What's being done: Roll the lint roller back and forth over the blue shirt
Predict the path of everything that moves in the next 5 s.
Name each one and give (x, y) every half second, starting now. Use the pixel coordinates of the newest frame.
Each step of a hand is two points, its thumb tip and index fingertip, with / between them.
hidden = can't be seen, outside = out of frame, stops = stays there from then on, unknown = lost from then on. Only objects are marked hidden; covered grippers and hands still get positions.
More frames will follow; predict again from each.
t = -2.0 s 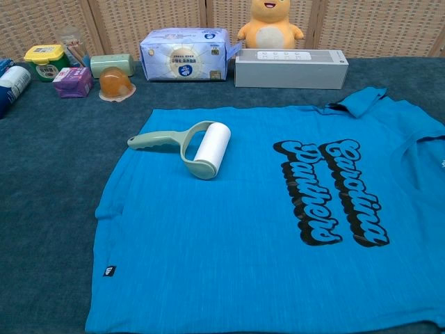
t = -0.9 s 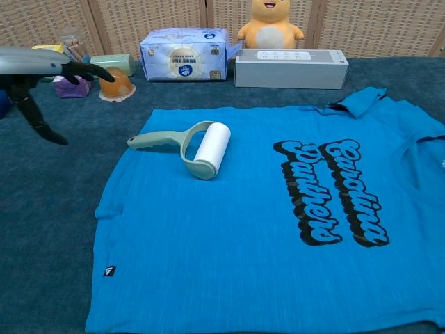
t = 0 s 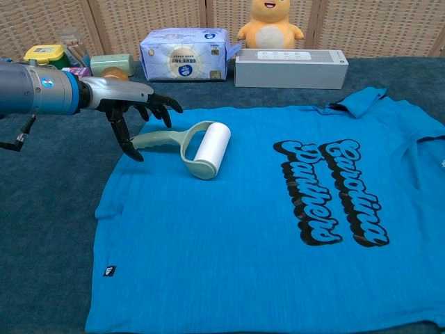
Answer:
green-handled lint roller: (192, 148) (190, 150) (189, 151) (189, 154) (192, 153) (190, 145) (188, 137) (195, 130) (221, 119) (264, 119) (274, 136)
robot hand: (142, 160)/(182, 111) (145, 168)/(173, 134) (151, 174)/(176, 138) (163, 180)/(180, 144) (176, 166)/(185, 139) (178, 158)/(183, 130) (174, 149)/(181, 123) (175, 128)/(186, 112) (196, 116)/(207, 99) (236, 118)/(245, 100) (247, 135)/(254, 116)

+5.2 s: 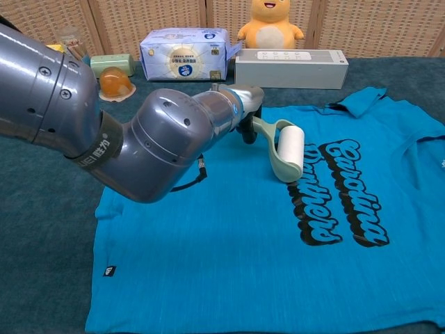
green-handled lint roller: (277, 143) (258, 139) (214, 129) (167, 123) (162, 130) (182, 134) (208, 133) (228, 128) (231, 126) (231, 130) (219, 136)
robot hand: (251, 142)/(258, 123) (232, 137)/(241, 119) (189, 129)/(198, 110) (142, 124)/(152, 106) (139, 130)/(149, 113) (158, 134)/(167, 117) (181, 138)/(190, 119) (198, 139)/(207, 118) (202, 134)/(211, 113) (202, 137)/(211, 116) (189, 143)/(200, 121)

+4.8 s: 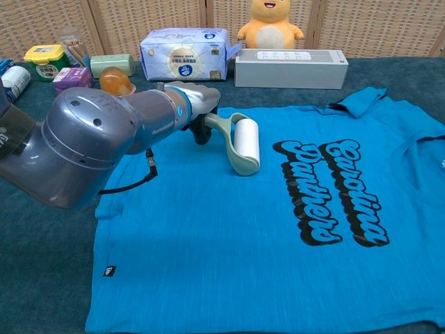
green-handled lint roller: (232, 137) (200, 134) (170, 131) (177, 131) (208, 133) (236, 135) (264, 136) (284, 138) (267, 137) (229, 131) (188, 125)
robot hand: (203, 143)/(213, 122) (169, 143)/(180, 120) (139, 140)/(150, 118) (147, 140)/(158, 117) (176, 143)/(188, 121) (203, 144)/(216, 122) (229, 145)/(242, 124) (251, 147)/(264, 126) (232, 147)/(245, 126) (195, 142)/(208, 120) (156, 131)/(170, 111)

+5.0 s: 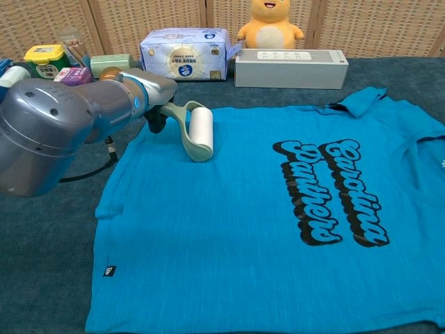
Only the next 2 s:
green-handled lint roller: (188, 125) (165, 105) (151, 129) (145, 145) (145, 145)
robot hand: (156, 131)/(170, 111) (136, 112)/(147, 89) (125, 129)/(143, 95) (94, 132)/(121, 69) (58, 119)/(81, 45)

